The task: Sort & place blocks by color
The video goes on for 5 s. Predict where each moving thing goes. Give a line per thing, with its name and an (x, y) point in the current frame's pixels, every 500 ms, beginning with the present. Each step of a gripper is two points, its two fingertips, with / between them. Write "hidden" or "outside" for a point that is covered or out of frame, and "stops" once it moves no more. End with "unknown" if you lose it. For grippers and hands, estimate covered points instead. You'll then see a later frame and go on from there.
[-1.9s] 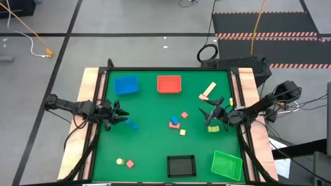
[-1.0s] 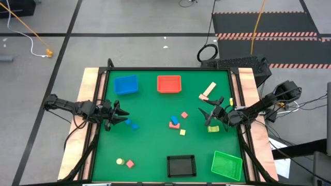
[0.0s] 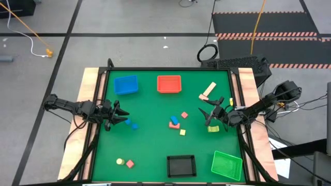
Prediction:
blue cube: (135, 127) (135, 127) (135, 127) (135, 127) (135, 127) (135, 127) (135, 127) (135, 127) (135, 127) (136, 118) (133, 90)
robot's left gripper: (129, 115)/(128, 119) (129, 115)/(128, 119) (129, 114)/(128, 119) (129, 113)/(128, 118) (129, 111)/(127, 116) (134, 118)/(133, 122) (135, 121)/(135, 125) (134, 123)/(136, 131) (133, 125)/(135, 129) (139, 119)/(140, 124) (127, 85)/(130, 87)

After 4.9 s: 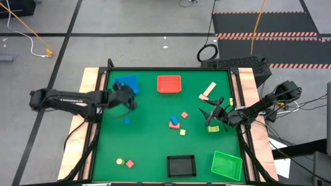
blue cube: (135, 91) (125, 86) hidden hidden hidden hidden (124, 86) stops
peach rectangular block: (203, 98) (203, 98) (203, 98) (203, 98) (203, 98) (203, 98) (203, 98) (203, 98) (204, 97) (201, 96) (187, 90)
robot's left gripper: (133, 89)/(136, 92) (119, 82)/(122, 84) (120, 82)/(127, 85) (128, 81)/(132, 83) (147, 91)/(149, 95) (151, 112)/(151, 117) (153, 122)/(151, 128) (154, 117)/(154, 122) (155, 114)/(154, 119) stops
robot's right gripper: (199, 108)/(204, 100) (199, 107)/(204, 99) (197, 112)/(200, 104) (196, 117)/(197, 110) (188, 109)/(190, 100) (194, 100)/(201, 96) (205, 101)/(212, 97) (204, 98)/(210, 95) (203, 100)/(209, 96) (202, 101)/(205, 99) (187, 92)/(188, 91)

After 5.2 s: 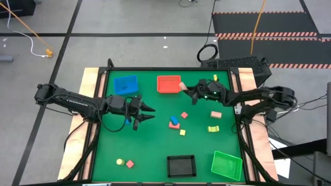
peach rectangular block: (183, 87) (172, 83) (171, 87) stops
robot's left gripper: (155, 111)/(155, 117) (155, 111)/(155, 116) (155, 112)/(155, 117) (146, 125)/(146, 130) (124, 151)/(124, 155) (118, 161)/(119, 164) (114, 161)/(116, 163) (115, 161)/(118, 163) (115, 159)/(121, 163) (117, 159)/(122, 164) (119, 159)/(121, 162)
robot's right gripper: (183, 90)/(184, 88) (172, 86)/(174, 84) (172, 87)/(176, 83) (180, 110)/(183, 104) (180, 118)/(183, 110) stops

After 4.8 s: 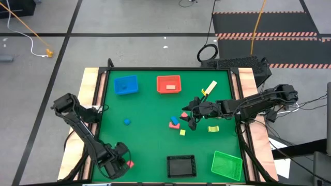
yellow cylinder: hidden hidden (157, 139) (164, 134) (171, 129) (178, 128) (183, 133) (189, 138) (205, 154) (224, 165) (230, 166)
robot's left gripper: (119, 160)/(122, 163) (125, 144)/(128, 148) (157, 137)/(158, 142) (167, 136)/(168, 142) (171, 126)/(173, 131) (175, 123)/(176, 128) (174, 121)/(176, 130) (172, 120)/(177, 136) (170, 124)/(175, 137) (170, 122)/(173, 131) (167, 122)/(171, 131)
robot's right gripper: (180, 118)/(182, 110) (179, 118)/(182, 110) (178, 117)/(180, 109) (174, 116)/(175, 114) (177, 127)/(176, 124) (177, 126)/(176, 123) (177, 126)/(176, 124) (183, 126)/(184, 124) (204, 158)/(206, 157) (229, 165)/(233, 163) (226, 165)/(233, 162)

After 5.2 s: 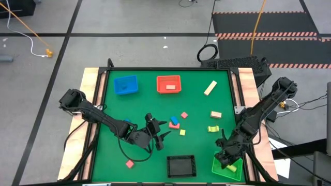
red cube: (185, 115) (185, 115) (185, 115) (185, 115) (185, 115) (184, 116) (183, 133) (183, 150) (182, 163) (182, 168) (183, 166)
robot's left gripper: (167, 122)/(171, 131) (166, 122)/(169, 131) (161, 123)/(164, 132) (160, 123)/(162, 131) (149, 112)/(153, 120) (140, 105)/(144, 113) (140, 104)/(144, 113) (139, 105)/(144, 112) (139, 107)/(144, 115) (129, 120)/(134, 126) (125, 121)/(124, 129)
robot's right gripper: (223, 169)/(230, 166) (196, 144)/(198, 139) (187, 127)/(191, 119) (182, 117)/(187, 111) (181, 116)/(185, 110) (181, 117)/(183, 114) (177, 130)/(177, 126) (180, 150)/(180, 146) (180, 168)/(179, 164) (181, 171)/(180, 163) (182, 171)/(179, 162)

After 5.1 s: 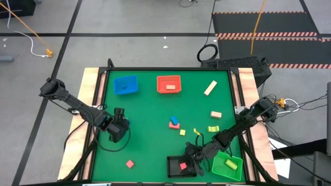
small blue block: (127, 121) hidden hidden hidden hidden hidden hidden hidden hidden (122, 93) (119, 81)
robot's left gripper: (125, 121)/(124, 129) (126, 117)/(130, 123) (124, 119)/(128, 125) (129, 119)/(130, 121) (135, 111)/(136, 111) (134, 117)/(137, 119) (132, 120)/(139, 122) (134, 120)/(138, 121) (138, 114)/(142, 115) (137, 91)/(141, 92) (127, 86)/(131, 87)
robot's right gripper: (182, 171)/(179, 162) (181, 169)/(178, 160) (183, 170)/(180, 160) (183, 170)/(180, 160) (178, 166)/(177, 157) (178, 165)/(177, 156) (180, 167)/(178, 158) (180, 166)/(178, 158) (177, 162)/(176, 154) (174, 144)/(173, 135) (176, 123)/(179, 115)

